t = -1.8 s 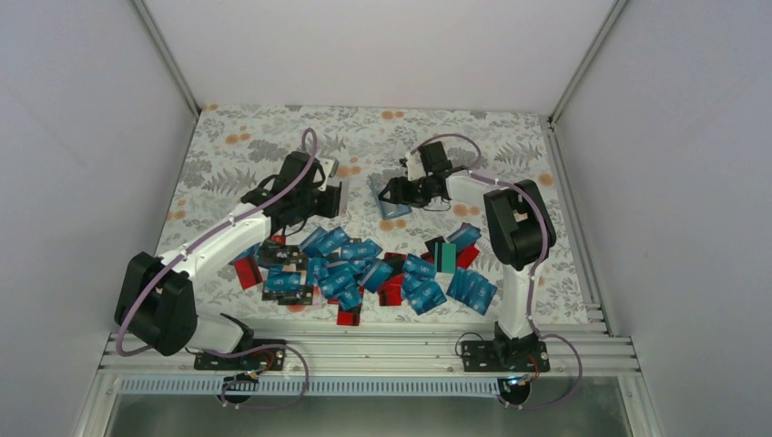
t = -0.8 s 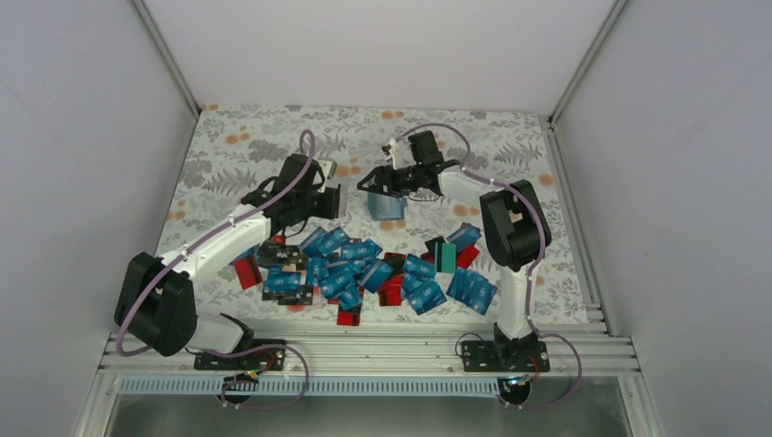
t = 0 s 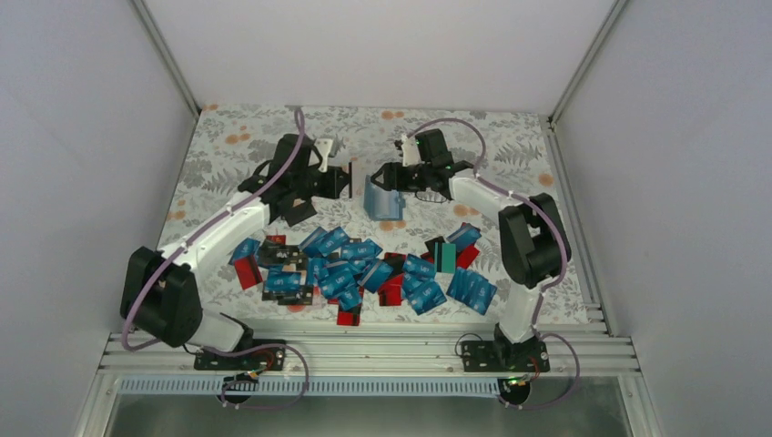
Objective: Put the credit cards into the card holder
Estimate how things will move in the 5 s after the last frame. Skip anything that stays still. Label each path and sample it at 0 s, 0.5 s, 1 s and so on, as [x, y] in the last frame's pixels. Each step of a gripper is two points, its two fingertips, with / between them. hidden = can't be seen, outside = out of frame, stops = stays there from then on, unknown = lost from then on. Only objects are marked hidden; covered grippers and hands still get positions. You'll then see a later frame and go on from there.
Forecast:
white card with black stripe: [350, 180] [372, 180] [368, 186] [364, 193] [363, 194] [371, 191] [380, 190] [374, 197] [368, 200] stops
robot's left gripper: [349, 178]/[350, 178] [371, 176]/[371, 176] [364, 189]/[365, 189] [362, 192]/[363, 192] [361, 192]/[362, 192] [371, 180]/[372, 180] [379, 189]/[380, 189] [372, 190]/[373, 190] [366, 188]/[367, 188] stops
robot's right gripper: [373, 179]/[387, 181] [388, 193]/[407, 195] [389, 206]/[411, 208] [393, 200]/[408, 201] [402, 200]/[403, 200] [400, 190]/[401, 190] [400, 193]/[402, 193] [401, 195]/[402, 195] [401, 196]/[403, 196] [400, 199]/[409, 200] [388, 192]/[400, 193]

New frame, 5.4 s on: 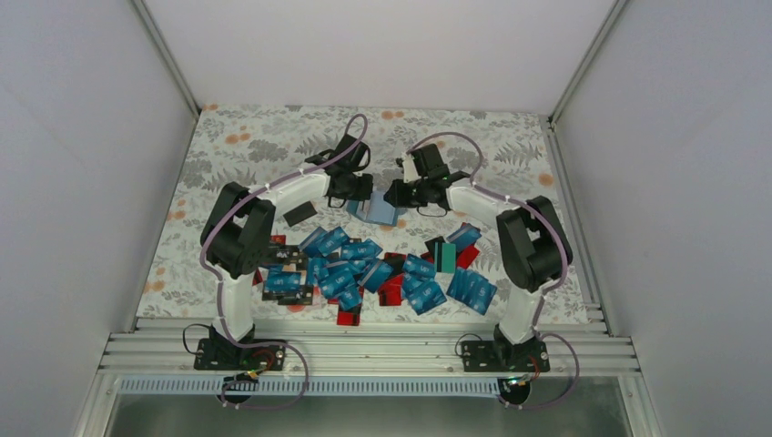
robot's right gripper: [385, 198]/[388, 198] [389, 210]/[391, 211] [390, 210]/[391, 210] [390, 210]/[391, 210] [390, 210]/[391, 210] [390, 210]/[391, 210] [390, 210]/[391, 210] [389, 210]/[391, 210] [389, 210]/[391, 210] [388, 210]/[391, 210] [394, 211]/[400, 211]

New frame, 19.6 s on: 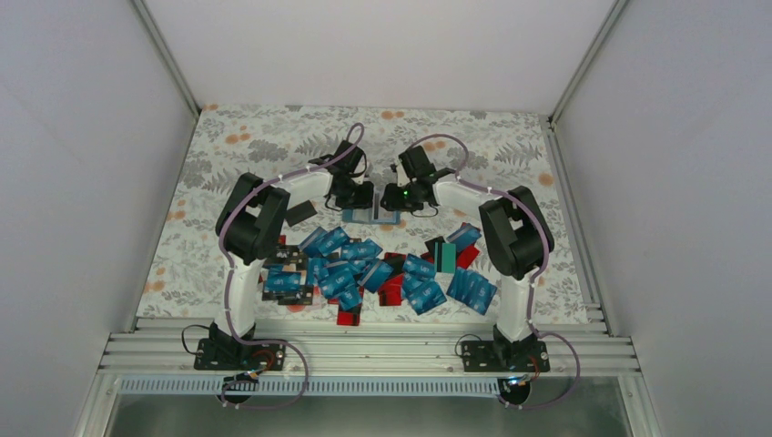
white card with black stripe: [380, 206] [368, 205] [361, 205] stops
robot's left gripper: [371, 206]/[372, 206] [368, 204]/[369, 204] [366, 204]/[367, 204] [356, 197]/[356, 197] [328, 197]/[329, 197] [318, 200]/[321, 199] [316, 224]/[323, 223] [339, 252]/[348, 253] [362, 255]/[383, 270] [361, 266]/[384, 293] [362, 266]/[382, 291]
robot's right gripper: [381, 204]/[391, 205] [371, 200]/[380, 200] [363, 202]/[372, 203] [349, 194]/[358, 195] [335, 195]/[342, 195] [340, 190]/[351, 190] [350, 190]/[362, 188] [383, 236]/[397, 238] [398, 245]/[413, 248] [415, 243]/[430, 246] [419, 244]/[434, 247]

